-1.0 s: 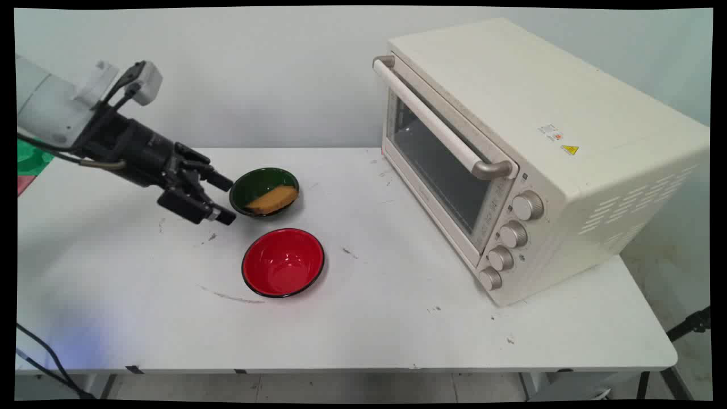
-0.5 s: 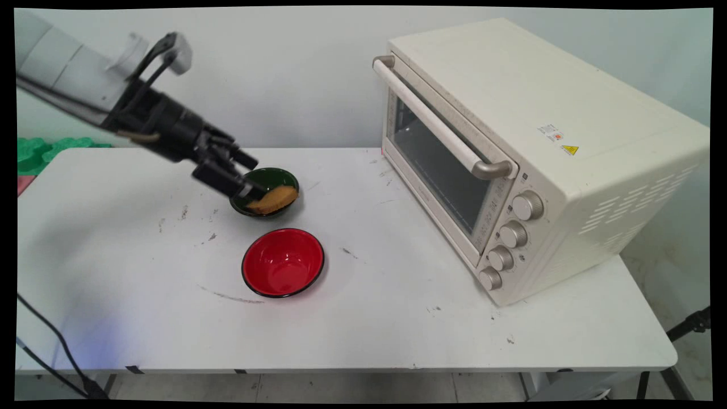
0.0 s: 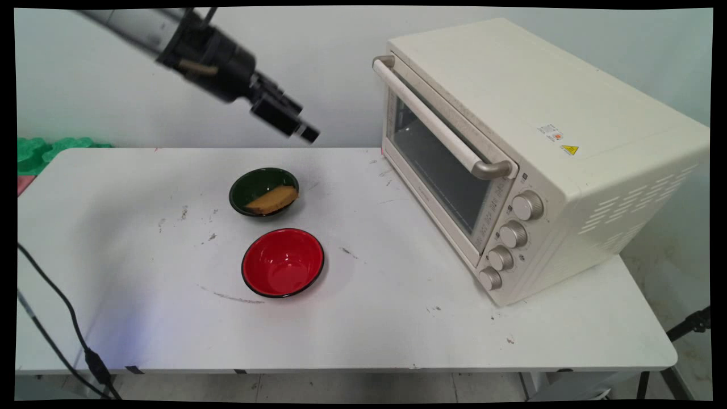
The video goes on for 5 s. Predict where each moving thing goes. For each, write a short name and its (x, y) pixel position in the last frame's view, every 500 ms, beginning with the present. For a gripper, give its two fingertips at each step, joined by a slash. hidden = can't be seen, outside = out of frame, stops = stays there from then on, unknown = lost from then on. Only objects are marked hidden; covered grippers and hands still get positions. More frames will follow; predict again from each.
cream oven door with glass window and handle: (441, 157) (441, 157) (441, 157) (441, 157) (441, 157) (440, 157) (434, 161) (424, 166) (414, 173) (402, 180) (391, 189)
black robot gripper: (315, 137)/(301, 111) (357, 110)/(344, 89) (399, 82)/(386, 66) (416, 86)/(405, 75) (428, 97)/(418, 88) (430, 106)/(421, 98) (422, 119)/(413, 110) (405, 133)/(395, 124) (388, 146)/(377, 138) (365, 160)/(355, 152) (346, 175)/(338, 165)

